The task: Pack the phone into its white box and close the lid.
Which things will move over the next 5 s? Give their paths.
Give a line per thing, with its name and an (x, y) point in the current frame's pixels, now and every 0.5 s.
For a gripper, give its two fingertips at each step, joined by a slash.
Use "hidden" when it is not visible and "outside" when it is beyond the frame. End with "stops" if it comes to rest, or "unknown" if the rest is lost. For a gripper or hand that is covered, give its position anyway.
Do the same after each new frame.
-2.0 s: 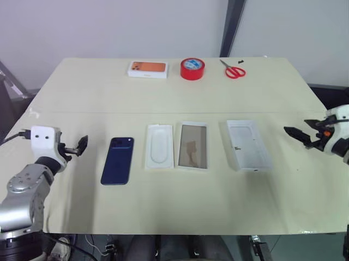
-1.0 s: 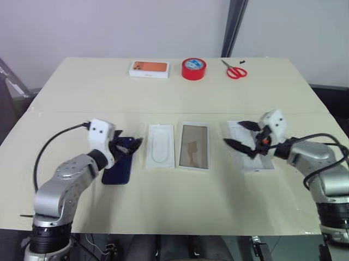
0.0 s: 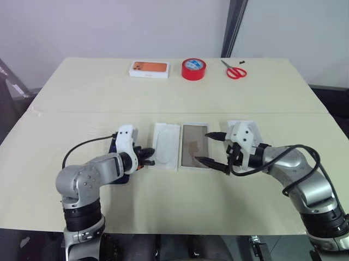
white molded insert tray: (165, 146) (149, 126) (154, 122) (165, 129) (177, 138) (178, 145) (178, 147) (177, 147) stops
white box base with brown interior: (195, 146) (196, 146) (188, 151) (178, 147) (177, 148) stops
left gripper: (155, 150)/(153, 151) (140, 130)/(139, 132) (144, 127)/(143, 129) (155, 133)/(153, 135) (167, 141)/(165, 143) (168, 147)/(166, 150) (171, 141)/(169, 143) (159, 149)/(153, 147) (147, 158)/(137, 151) (140, 160)/(127, 151) (126, 152)/(113, 148)
right gripper: (194, 157)/(205, 135) (192, 177)/(197, 152) (187, 176)/(189, 172) (179, 171)/(179, 163) (200, 172)/(202, 154) (198, 171)/(201, 153) (195, 158)/(197, 148) (188, 157)/(189, 150) (180, 155)/(181, 152) (177, 159)/(179, 154) (173, 164)/(177, 146)

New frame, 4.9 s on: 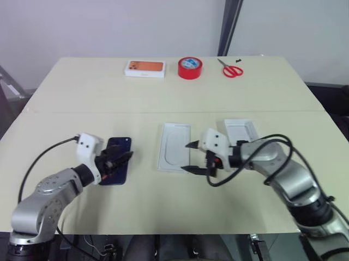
dark blue phone: (116, 160) (113, 162) (122, 160) (130, 159) (130, 159) (130, 157) (128, 157) (127, 159) (132, 156) (129, 145) (158, 133)
left gripper: (133, 152)/(119, 146) (98, 154)/(87, 157) (119, 156)/(110, 160) (140, 158)/(134, 163) (138, 159)/(134, 163) (134, 159)/(132, 163) (132, 159)/(129, 163) (130, 160)/(127, 163) (128, 159)/(126, 162) (123, 150)/(121, 153) (152, 137)/(151, 140)
right gripper: (181, 167)/(185, 146) (144, 150)/(145, 147) (141, 156)/(142, 153) (139, 163)/(139, 159) (139, 163)/(139, 159) (147, 155)/(147, 152) (153, 150)/(154, 148) (153, 150)/(154, 147) (152, 150)/(152, 147) (158, 145)/(158, 143) (190, 138)/(190, 136)

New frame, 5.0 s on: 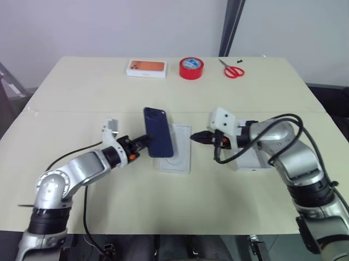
white molded insert tray: (176, 147) (177, 147) (177, 147) (177, 147) (183, 149) (197, 153) (212, 157) (213, 158) (216, 158) (210, 157) (213, 158)
white box base with brown interior: (176, 148) (177, 148) (177, 148) (177, 148) (183, 150) (197, 154) (212, 158) (213, 159) (216, 159) (210, 158) (213, 159)
dark blue phone: (158, 133) (176, 140) (177, 146) (177, 148) (183, 150) (197, 153) (212, 158) (213, 158) (215, 159) (210, 157) (212, 158)
white box lid with blue phone picture: (248, 145) (249, 145) (248, 145) (248, 145) (248, 145) (251, 146) (251, 146) (251, 146) (254, 147) (248, 127) (172, 129)
left gripper: (152, 137)/(151, 140) (170, 143)/(168, 146) (184, 142)/(177, 145) (157, 137)/(146, 135) (152, 142)/(144, 138) (174, 148)/(170, 147) (196, 154)/(195, 156) (186, 148)/(185, 150) (182, 159)/(181, 160) (179, 152)/(178, 154) (156, 134)/(155, 136)
right gripper: (190, 138)/(190, 136) (196, 141)/(197, 139) (197, 141)/(198, 140) (201, 141)/(201, 139) (207, 142)/(207, 140) (215, 148)/(216, 146) (226, 153)/(227, 151) (232, 150)/(240, 136) (232, 154)/(234, 153) (238, 135)/(240, 133) (173, 133)/(176, 132)

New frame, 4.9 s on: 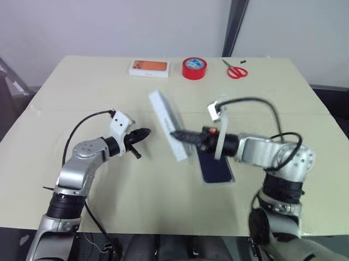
white box lid with blue phone picture: (171, 125) (179, 146) (198, 148) (204, 149) (209, 154) (213, 156) stops
left gripper: (151, 130)/(150, 132) (174, 150)/(173, 151) (179, 136)/(178, 138) (184, 143)/(183, 145) (191, 156)/(190, 157) (195, 159)/(194, 160) (196, 159)/(195, 160) (196, 155)/(195, 157) stops
right gripper: (170, 133)/(173, 132) (184, 134)/(187, 133) (213, 136)/(215, 134) (221, 143)/(222, 141) (224, 150)/(226, 148) (228, 151)/(229, 149) (228, 150)/(230, 148) (230, 150)/(231, 148) (230, 150)/(231, 147) (231, 148)/(232, 146) (238, 147)/(239, 145)

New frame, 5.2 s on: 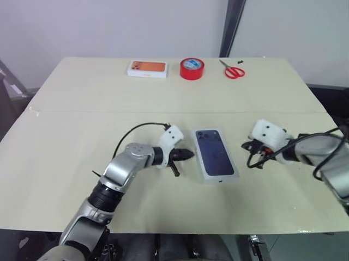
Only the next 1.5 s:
left gripper: (194, 153)/(193, 155) (173, 140)/(172, 142) (147, 132)/(146, 134) (126, 133)/(125, 135)
right gripper: (241, 146)/(242, 145) (243, 139)/(244, 138) (247, 129)/(247, 128) (249, 127)/(250, 126)

